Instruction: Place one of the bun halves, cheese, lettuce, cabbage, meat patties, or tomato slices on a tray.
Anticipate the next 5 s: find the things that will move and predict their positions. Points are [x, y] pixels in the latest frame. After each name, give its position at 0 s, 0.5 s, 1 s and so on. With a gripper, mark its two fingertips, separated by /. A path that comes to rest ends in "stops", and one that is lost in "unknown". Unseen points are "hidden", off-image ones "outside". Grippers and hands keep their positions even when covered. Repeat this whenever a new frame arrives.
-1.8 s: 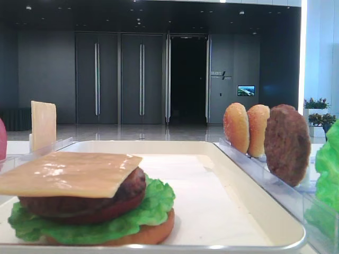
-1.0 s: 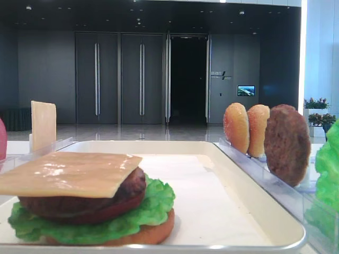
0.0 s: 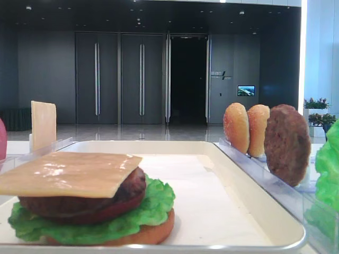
robot's right gripper: outside outside outside outside outside outside [301, 52]/[330, 55] [240, 43]/[266, 50] [214, 61]/[239, 68] [207, 81]/[231, 87] [220, 88]/[243, 93]

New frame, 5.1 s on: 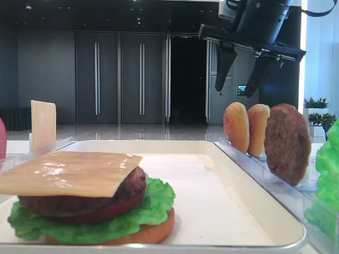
sesame top bun half: [236, 129] [236, 129] [236, 129] [236, 129] [236, 128] [230, 90] [211, 34] [184, 30] [107, 37] [61, 68] [42, 98]
robot's right gripper: [221, 88]/[245, 93] [220, 97]/[243, 101] [220, 111]/[242, 115] [222, 117]/[242, 120] [228, 119]/[242, 120] [226, 73]/[240, 76] [203, 0]/[219, 10] outside outside/[133, 18] [40, 21]/[65, 57] [46, 47]/[68, 79]

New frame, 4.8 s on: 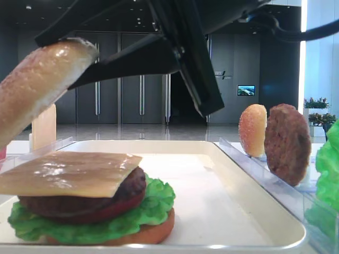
sesame top bun half: [40, 95] [46, 104] [51, 113] [56, 117] [60, 121] [68, 130] [79, 147] [81, 151] stops
robot's right gripper: [43, 43]/[66, 76] [65, 50]/[84, 80] [57, 64]/[77, 94] [60, 68]/[80, 97] [62, 70]/[82, 99] [78, 90]/[107, 125] [125, 93]/[166, 135] [195, 30]/[230, 69] outside outside outside

